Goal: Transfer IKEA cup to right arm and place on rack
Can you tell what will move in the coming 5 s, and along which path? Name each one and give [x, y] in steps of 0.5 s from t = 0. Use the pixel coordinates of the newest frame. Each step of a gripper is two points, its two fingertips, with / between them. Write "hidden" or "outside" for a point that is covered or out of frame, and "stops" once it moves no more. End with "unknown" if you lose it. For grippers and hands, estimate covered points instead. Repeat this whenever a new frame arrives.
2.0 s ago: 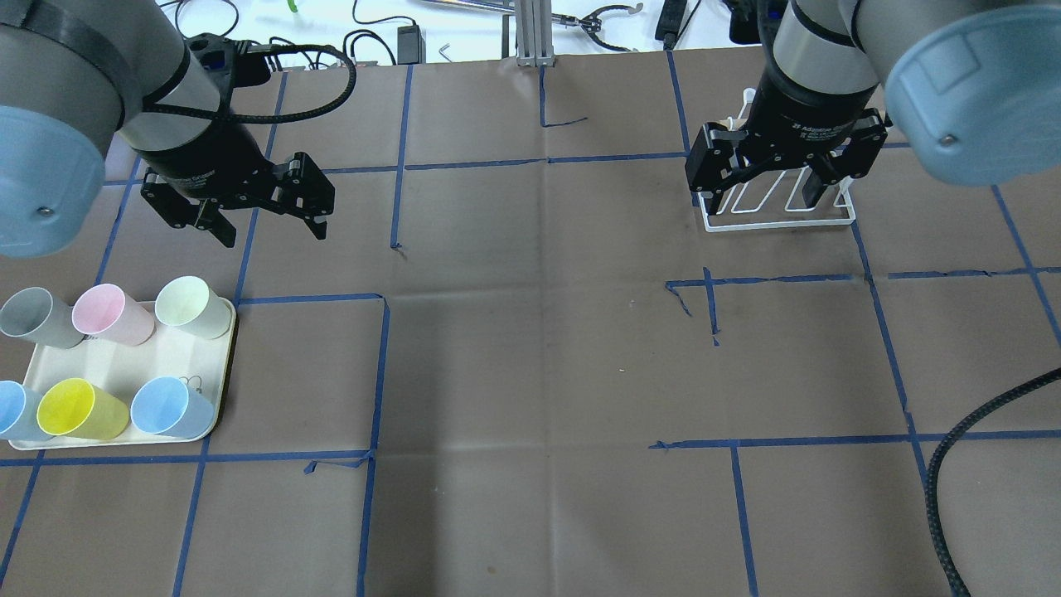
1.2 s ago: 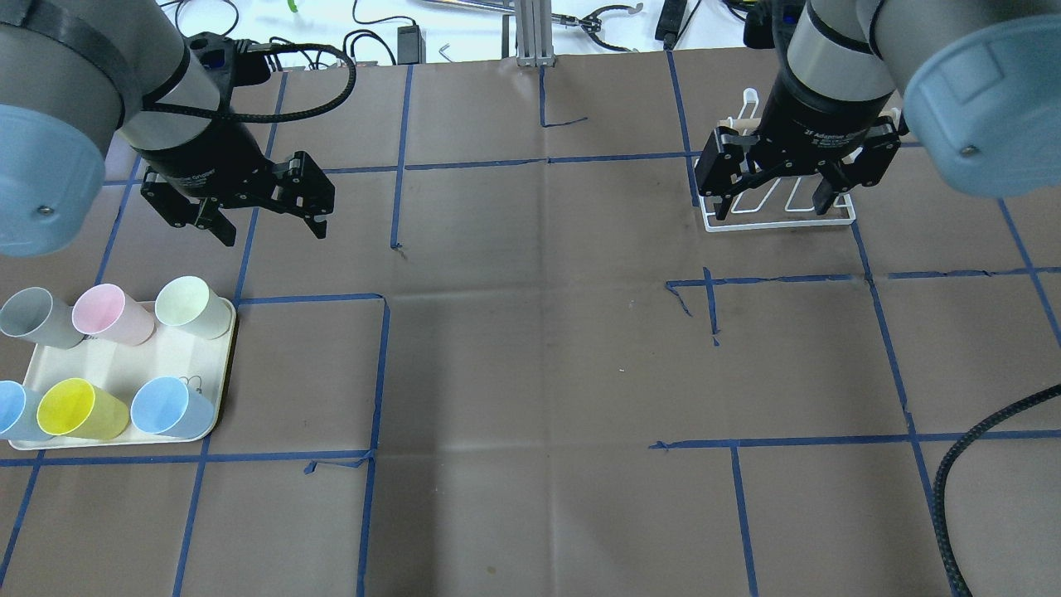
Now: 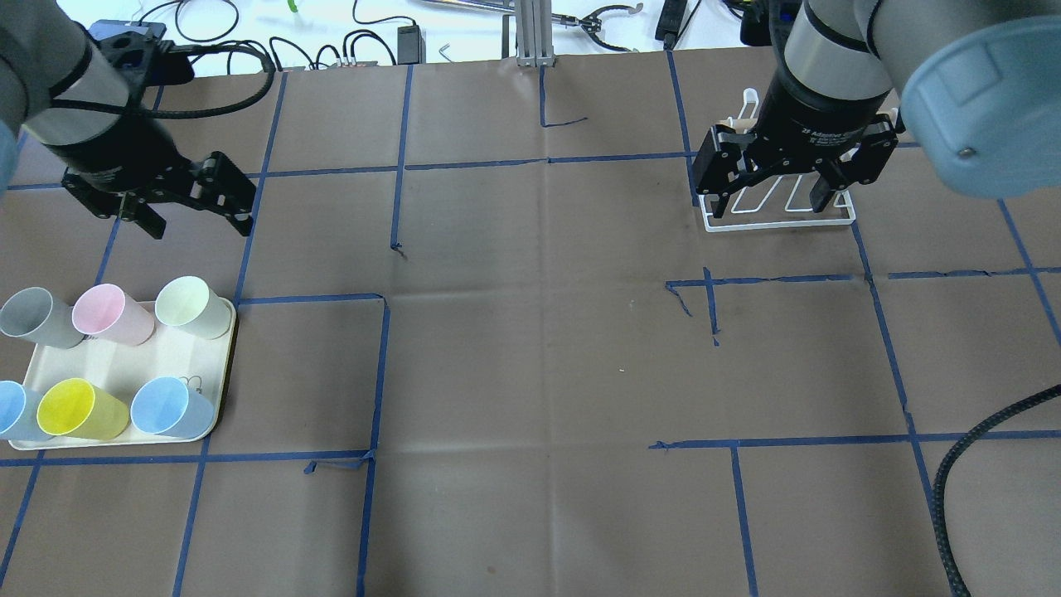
pale white cup: [194, 308] [194, 308] [194, 308] [194, 308] [194, 308] [194, 309] [194, 310] [182, 310] [157, 255] [133, 200] [215, 151]
robot's left gripper: [165, 232]/[245, 230] [72, 249]/[145, 247] [97, 254]/[165, 250] [140, 276]/[203, 271] [169, 292]/[227, 287] [181, 308]/[238, 303] [177, 313]/[227, 309] [196, 307]/[202, 307] [171, 263]/[173, 263] [147, 193]/[149, 193] [217, 144]/[219, 144]
robot's right gripper: [718, 212]/[808, 207] [707, 202]/[795, 198] [682, 176]/[765, 176] [634, 151]/[709, 158] [587, 124]/[650, 156] [572, 118]/[613, 176] [571, 130]/[605, 192] [572, 137]/[597, 199] [567, 138]/[582, 200] stops

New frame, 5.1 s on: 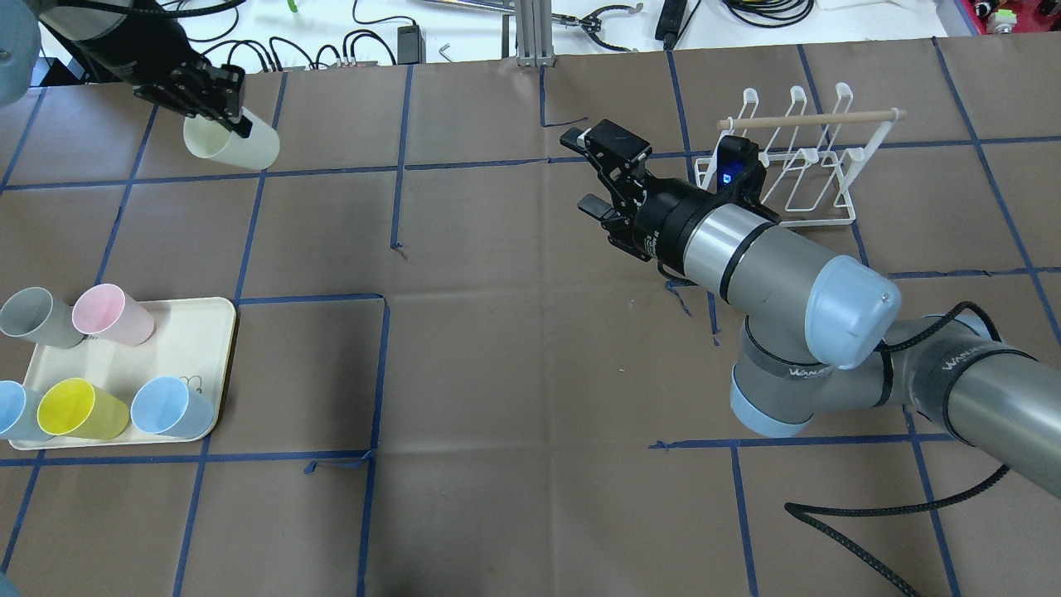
pale white cup: [232, 141] [340, 99] [404, 105] [442, 122] [471, 143] [478, 144] stops
robot's left gripper: [243, 133]/[244, 133] [346, 94]/[347, 93] [410, 109]/[411, 109] [443, 136]/[444, 137] [471, 167]/[472, 168] [479, 168]/[480, 169] stops
robot's right gripper: [567, 136]/[582, 197] [575, 137]/[588, 198] [579, 138]/[589, 200] [571, 146]/[576, 213] [540, 135]/[543, 207] [532, 126]/[536, 198] [510, 116]/[517, 187] [497, 103]/[505, 175] [494, 103]/[503, 174] [492, 99]/[500, 169] [486, 103]/[495, 171]

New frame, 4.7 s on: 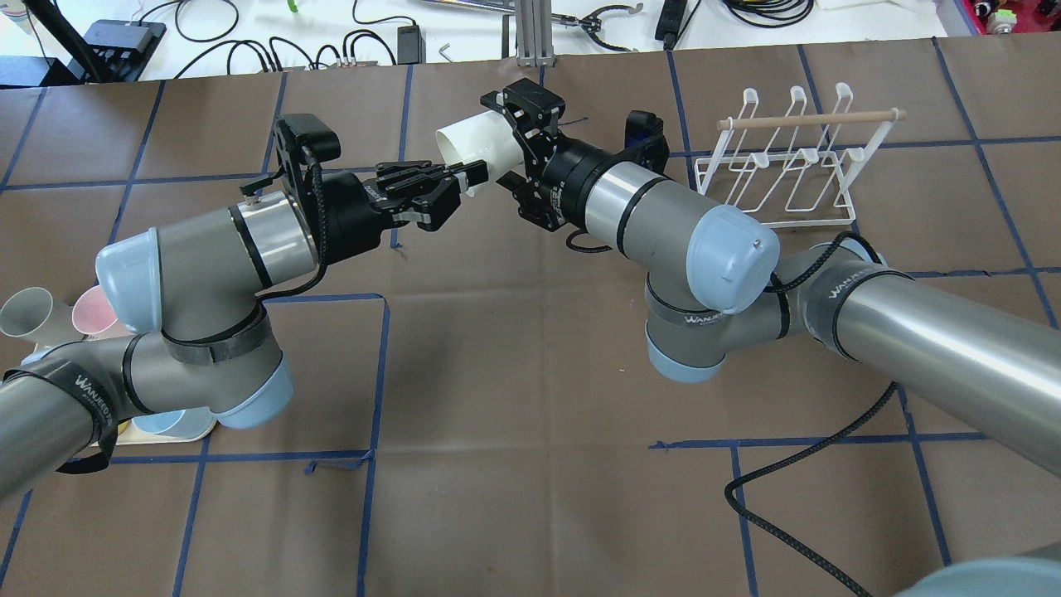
pale white cup: [482, 148] [482, 146] [481, 145] [481, 143] [481, 143] [486, 137] [527, 93] [597, 39] [661, 31] [705, 41] [745, 52]
robot's left gripper: [485, 168]/[486, 168] [485, 167]/[486, 168] [485, 167]/[486, 167] [486, 166]/[487, 167] [479, 158]/[487, 163] [436, 147]/[475, 164] [357, 133]/[394, 142] [307, 94]/[351, 90] [279, 49]/[331, 25] [278, 92]/[341, 60] [254, 167]/[330, 153]
robot's right gripper: [489, 100]/[497, 170] [485, 103]/[494, 167] [483, 96]/[492, 160] [482, 101]/[490, 152] [481, 102]/[489, 153] [482, 101]/[490, 152] [528, 50]/[534, 101] outside/[613, 35] outside/[688, 7] outside [735, 22]/[779, 22]

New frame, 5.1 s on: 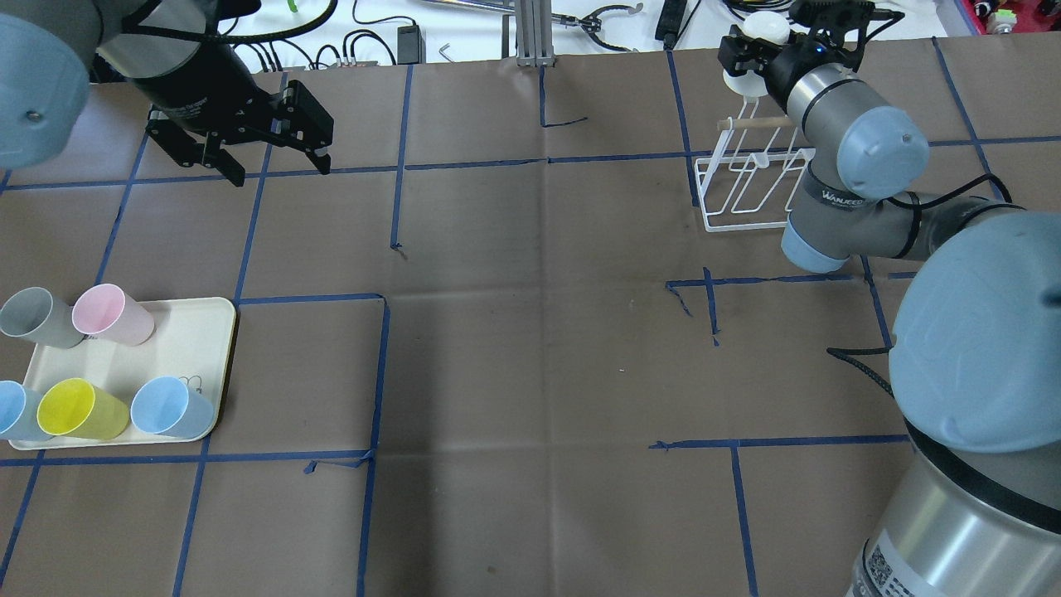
pale white cup: [754, 55] [747, 87] [744, 97] [741, 107] [739, 113] [739, 113] [739, 113] hidden [739, 113] stops
robot's left gripper: [248, 178]/[325, 166] [234, 204]/[314, 196] [229, 205]/[311, 199] [225, 209]/[306, 206] [158, 264]/[234, 264] [90, 323]/[161, 325] [117, 355]/[184, 356] [155, 381]/[218, 383] [157, 394]/[218, 394] [173, 406]/[209, 406] [178, 413]/[180, 413]
robot's right gripper: [734, 30]/[777, 30] [731, 54]/[773, 55] [731, 62]/[775, 63] [727, 63]/[786, 63] [728, 52]/[788, 53] [702, 39]/[762, 40] outside/[702, 11] [613, 24]/[665, 59] [590, 47]/[613, 109] [587, 45]/[587, 119] [564, 53]/[565, 127]

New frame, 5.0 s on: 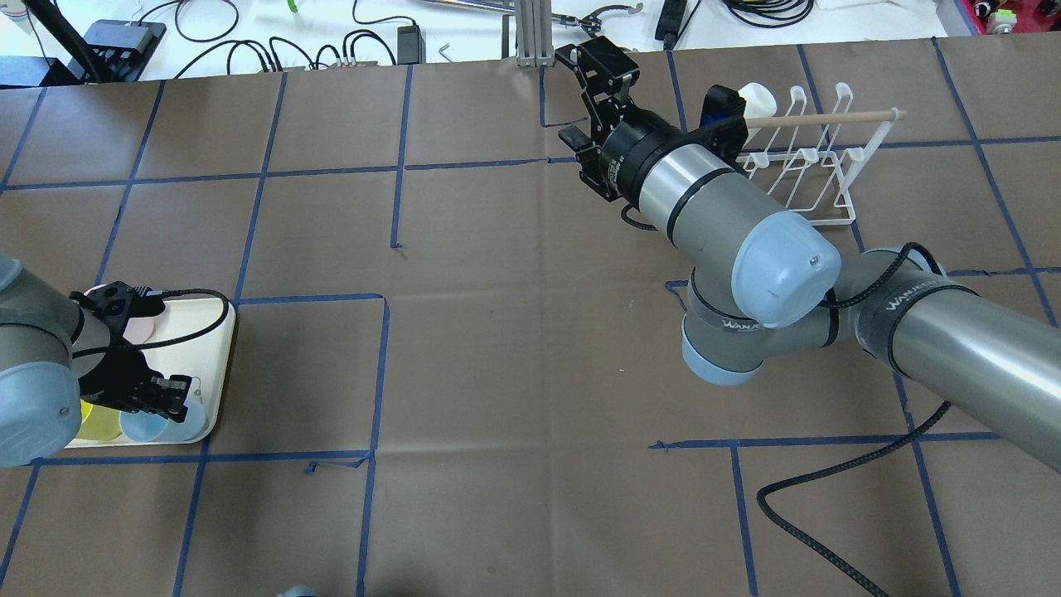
light blue cup: [162, 415] [125, 379] [104, 286] [197, 171] [300, 99] [378, 86] [430, 118] [471, 138] [502, 150] [513, 153] [514, 154]
robot's left gripper: [180, 413]/[182, 413] [144, 383]/[146, 383] [122, 289]/[124, 289] [192, 162]/[194, 162] [307, 84]/[308, 84] [379, 94]/[379, 94] [426, 134]/[427, 135] [474, 165]/[475, 166] [503, 172]/[504, 173] [516, 178]/[518, 179] [517, 178]/[518, 179]
robot's right gripper: [564, 53]/[566, 127] [566, 52]/[568, 126] [569, 55]/[570, 129] [577, 104]/[578, 175] [585, 133]/[585, 203] [584, 136]/[585, 206] [582, 134]/[582, 205] [574, 126]/[575, 197] [546, 131]/[551, 200] [526, 128]/[533, 196] [520, 116]/[528, 185]

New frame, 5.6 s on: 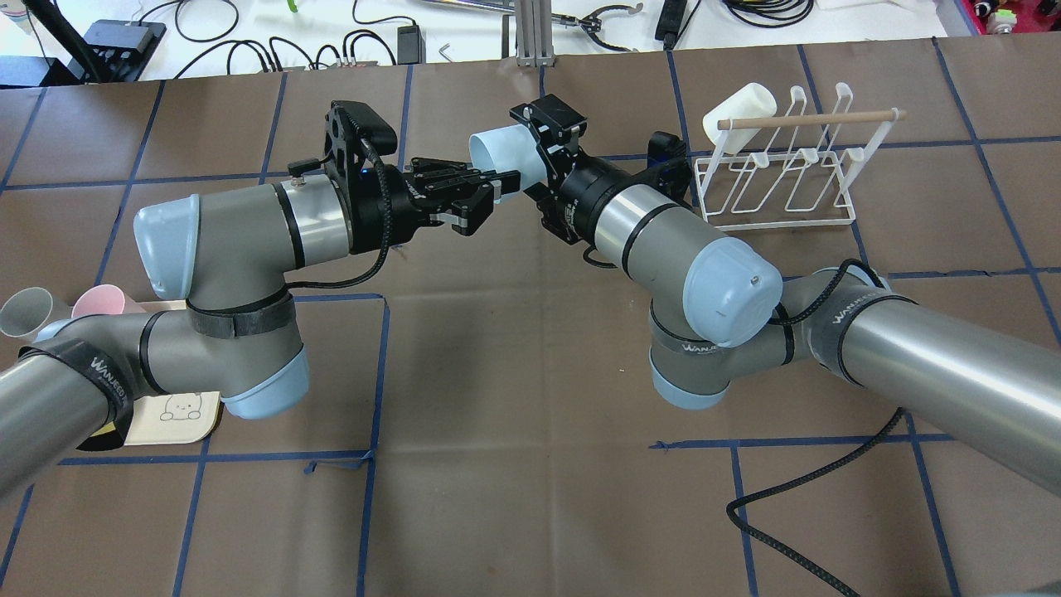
light blue cup: [516, 154] [516, 153] [514, 153] [514, 153] [539, 135] [592, 106] [664, 70] [738, 48] [810, 37] [846, 38] [859, 46]
robot's left gripper: [518, 178]/[519, 179] [518, 178]/[519, 179] [517, 176]/[519, 178] [496, 166]/[525, 183] [413, 142]/[453, 151] [338, 132]/[385, 124] [309, 114]/[366, 92] [264, 138]/[337, 117] [232, 168]/[314, 155] [249, 182]/[330, 176] [242, 187]/[324, 183]
robot's right gripper: [518, 112]/[526, 180] [516, 117]/[522, 171] [515, 118]/[521, 167] [515, 117]/[520, 165] [532, 102]/[536, 151] [603, 67]/[601, 117] [675, 24]/[683, 72] [733, 12]/[760, 48] [805, 12]/[850, 31] [838, 2]/[887, 11] [849, 23]/[899, 26]

